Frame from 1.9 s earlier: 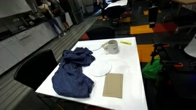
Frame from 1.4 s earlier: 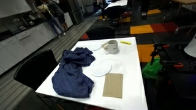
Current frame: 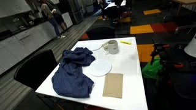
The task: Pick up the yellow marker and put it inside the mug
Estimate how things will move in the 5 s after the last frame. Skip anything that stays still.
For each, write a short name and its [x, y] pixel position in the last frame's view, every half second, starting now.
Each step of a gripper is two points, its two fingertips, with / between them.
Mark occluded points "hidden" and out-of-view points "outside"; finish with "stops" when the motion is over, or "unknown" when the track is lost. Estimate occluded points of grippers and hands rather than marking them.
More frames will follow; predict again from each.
yellow marker: [126, 43] [126, 43] [126, 43] [126, 43] [126, 43] [126, 43] [126, 43] [126, 43] [126, 43] [126, 42] [126, 37]
gripper: [126, 8]/[119, 11] [126, 15]/[119, 18] [128, 23]/[121, 27] [130, 29]/[124, 33] [129, 29]/[123, 33] [128, 34]/[123, 38] [127, 36]/[123, 41] [125, 39]/[122, 42] [124, 41]/[123, 42] [124, 41]/[124, 42] [124, 36]/[123, 37]

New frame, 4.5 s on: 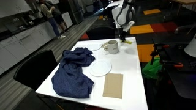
yellow marker: [126, 42] [126, 37] [126, 32] [127, 30] [126, 34] [124, 36] [121, 35] [118, 34] [114, 32] [114, 31] hidden
gripper: [124, 41]/[124, 42] [124, 36]/[123, 37] [124, 30]/[123, 31] [124, 28]/[123, 29] [122, 33]/[121, 35] [120, 34]/[119, 36] [119, 34]/[118, 36] [115, 31]/[113, 32] [112, 27]/[110, 28] [113, 24]/[111, 25] [116, 28]/[113, 29]

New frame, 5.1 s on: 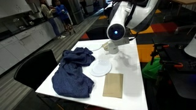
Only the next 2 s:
gripper: [115, 30]/[113, 31] [114, 32]/[112, 33] [113, 33]/[112, 34] [114, 35]/[110, 37] [115, 33]/[106, 35]

